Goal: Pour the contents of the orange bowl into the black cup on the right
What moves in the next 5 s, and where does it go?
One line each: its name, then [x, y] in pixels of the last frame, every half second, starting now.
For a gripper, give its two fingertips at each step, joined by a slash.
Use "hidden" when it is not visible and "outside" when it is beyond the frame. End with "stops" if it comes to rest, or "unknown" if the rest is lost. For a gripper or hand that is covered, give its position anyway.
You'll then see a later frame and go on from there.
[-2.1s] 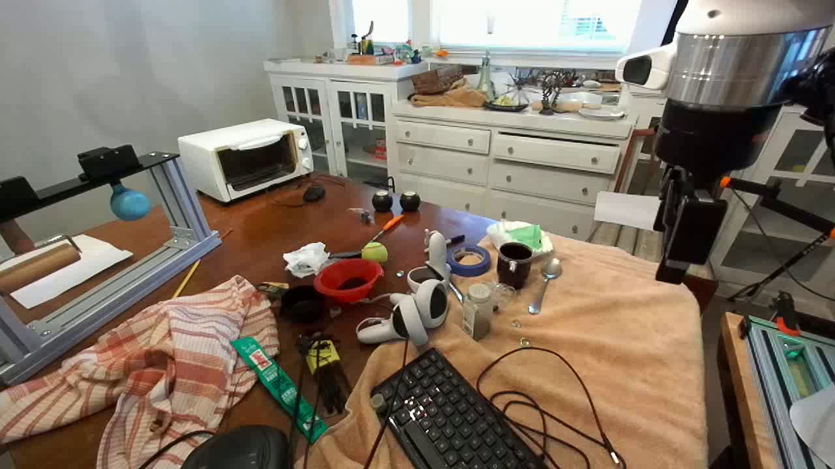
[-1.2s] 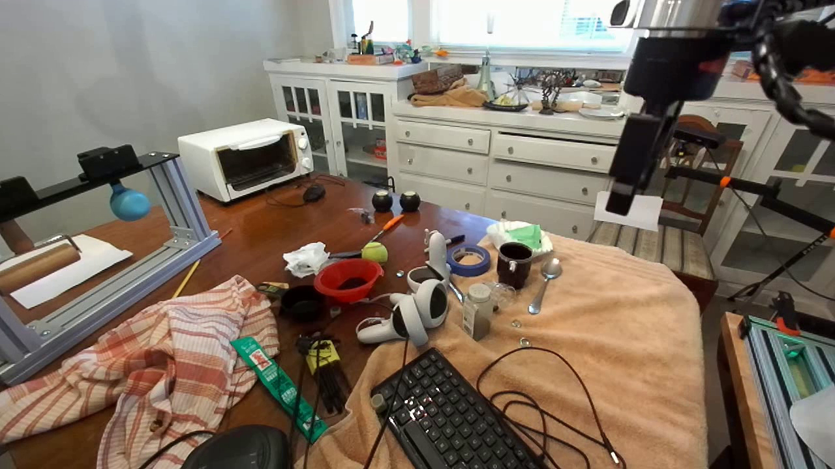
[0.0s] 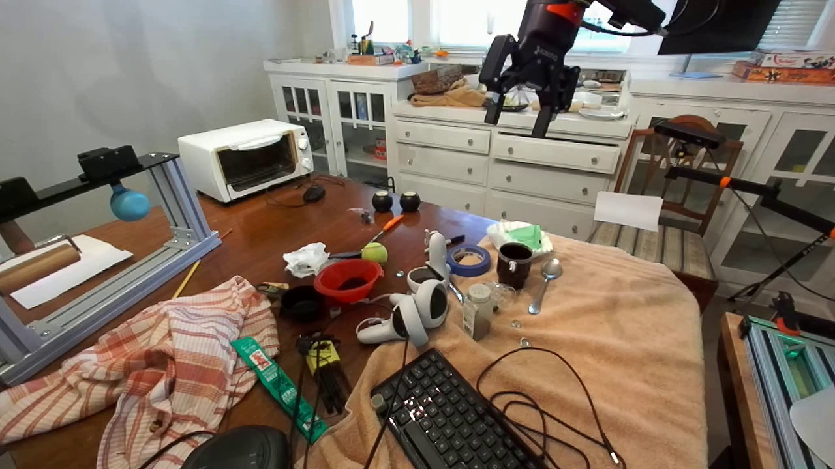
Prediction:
gripper: [536, 137]/[494, 126] [494, 149]/[452, 137] [448, 188]/[406, 182] [447, 189]/[405, 181] [423, 234]/[382, 228] [399, 266]/[359, 262] [396, 271]/[356, 267] [396, 281]/[359, 277] [388, 287]/[363, 284] [376, 286]/[370, 285] [372, 282]/[370, 282]

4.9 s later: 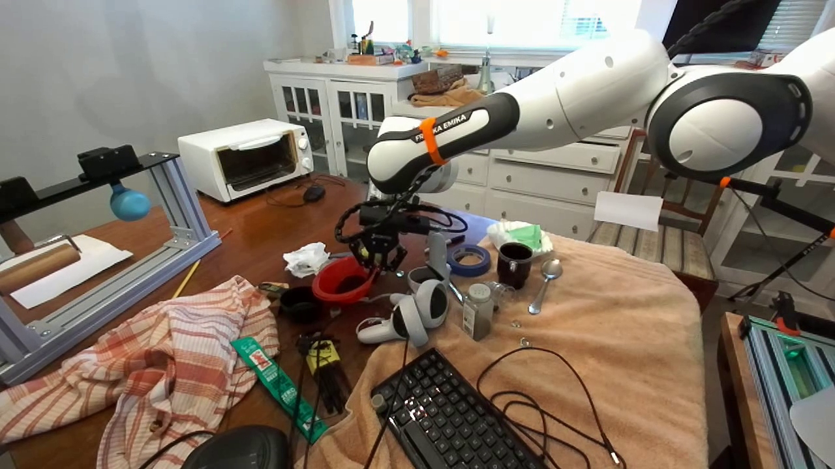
orange bowl: [344, 280] [331, 267] [325, 260] [332, 259] [337, 260] [341, 261] [357, 262] [377, 262] [405, 250] [436, 236] [463, 234]
dark beans: [351, 284] [337, 273] [330, 267] [336, 265] [340, 265] [344, 266] [359, 266] [380, 267] [408, 256] [439, 242] [465, 240]
gripper: [373, 284]/[371, 283] [360, 272]/[357, 272] [352, 266]/[350, 266] [362, 265]/[360, 265] [365, 264]/[362, 264] [366, 266]/[364, 265] [395, 276]/[392, 275] [411, 276]/[408, 275] [423, 261]/[420, 260] [457, 252]/[455, 251] [499, 251]/[497, 249]

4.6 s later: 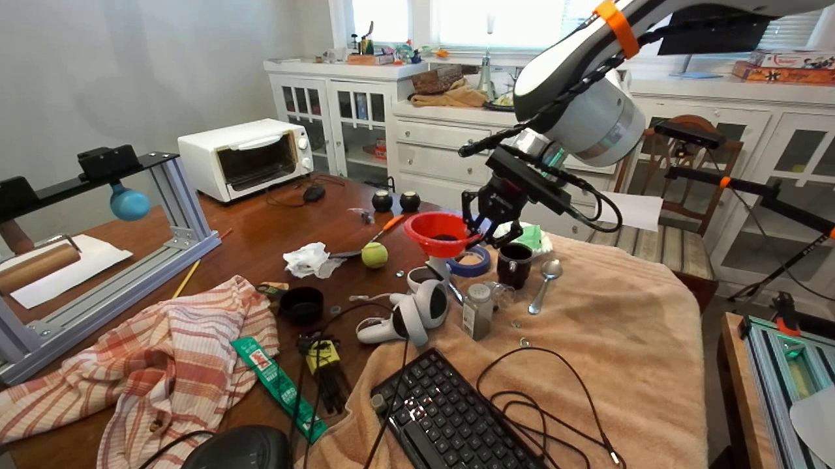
orange bowl: [442, 233] [468, 234] [493, 235] [514, 232] [532, 227] [550, 221] [551, 219] [549, 217] [548, 213] [547, 204] [545, 190]
dark beans: [445, 240] [470, 240] [496, 241] [517, 238] [535, 233] [552, 228] [554, 226] [551, 226] [549, 222] [548, 214] [543, 202]
gripper: [466, 252]/[463, 250] [507, 253]/[504, 251] [519, 254]/[516, 252] [541, 246]/[539, 244] [565, 236]/[563, 235] [571, 234]/[569, 232] [570, 242]/[568, 241] [565, 237]/[562, 236] [572, 229]/[570, 228] [568, 215]/[566, 214] [564, 204]/[562, 203]

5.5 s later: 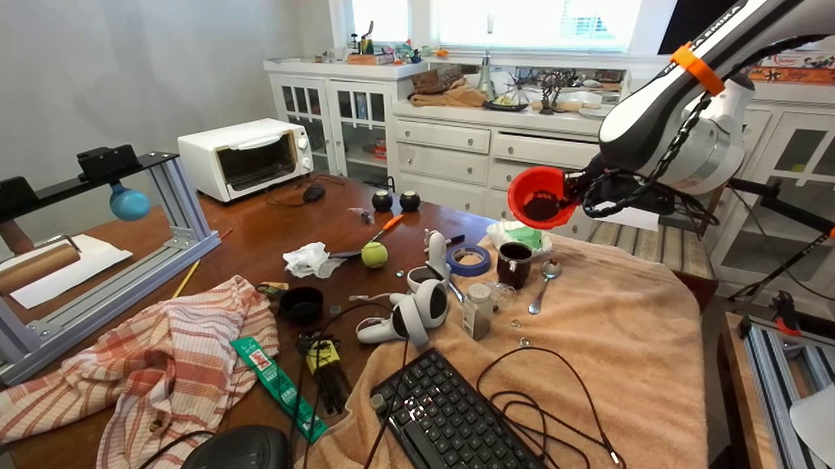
orange bowl: [543, 198] [534, 205] [526, 211] [524, 211] [522, 210] [521, 208] [521, 205] [521, 211] stops
dark beans: [541, 208] [534, 215] [524, 220] [523, 220] [522, 219] [522, 217] [522, 215] [521, 223] stops
gripper: [562, 207]/[560, 207] [554, 210]/[552, 210] [544, 213]/[542, 213] [535, 206]/[533, 206] [535, 207]/[533, 207] [539, 203]/[537, 204] [540, 200]/[538, 201] [540, 205]/[538, 206] stops

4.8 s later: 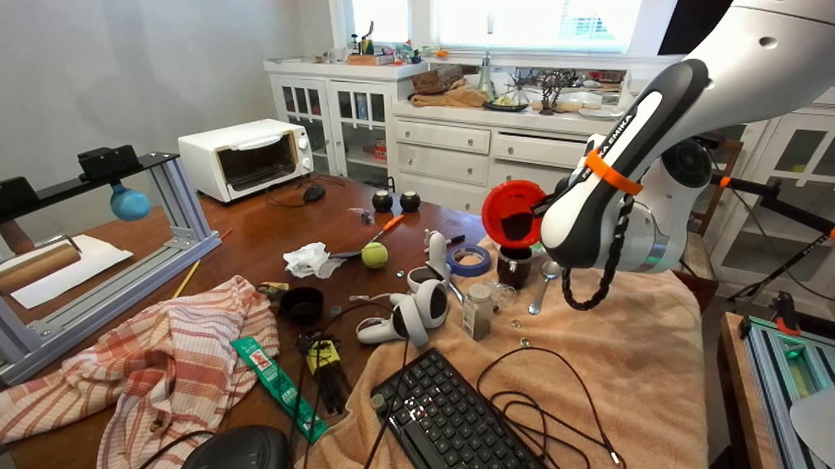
dark beans: [517, 227] [519, 227] [523, 231] [520, 239] [516, 243] [514, 246] [515, 249] [514, 252] [514, 254] hidden hidden

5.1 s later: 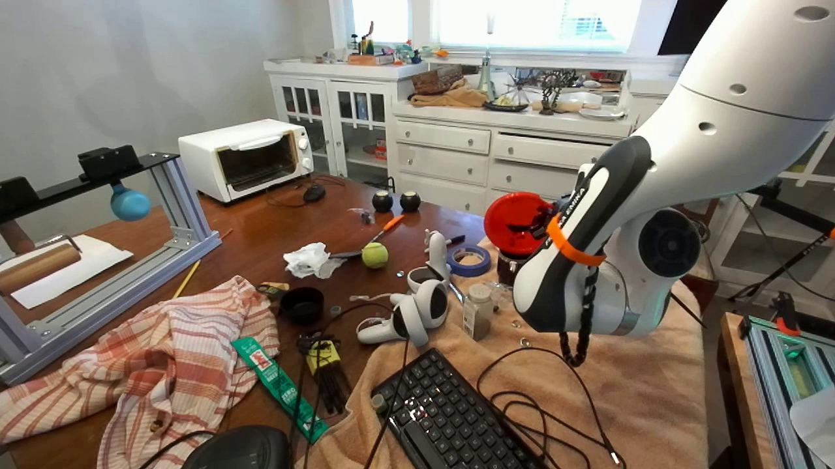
orange bowl: [521, 223] [519, 209] [517, 196] [485, 186] [453, 187] [451, 217] [474, 254] [483, 271] [487, 241] [486, 217] [487, 205]
glass spice jar: [478, 313] [478, 313] [478, 313] [478, 313] [478, 313] [478, 313] [480, 315] [483, 322] [502, 337] [508, 341] [508, 341]
gripper: [540, 210]/[538, 212] [556, 202]/[554, 203] [542, 195]/[540, 196] [503, 187]/[501, 187] [467, 195]/[465, 194] [463, 233]/[461, 232] [490, 263]/[489, 263] [500, 281]/[498, 281] [503, 253]/[501, 253] [500, 223]/[498, 223] [500, 225]/[499, 224]

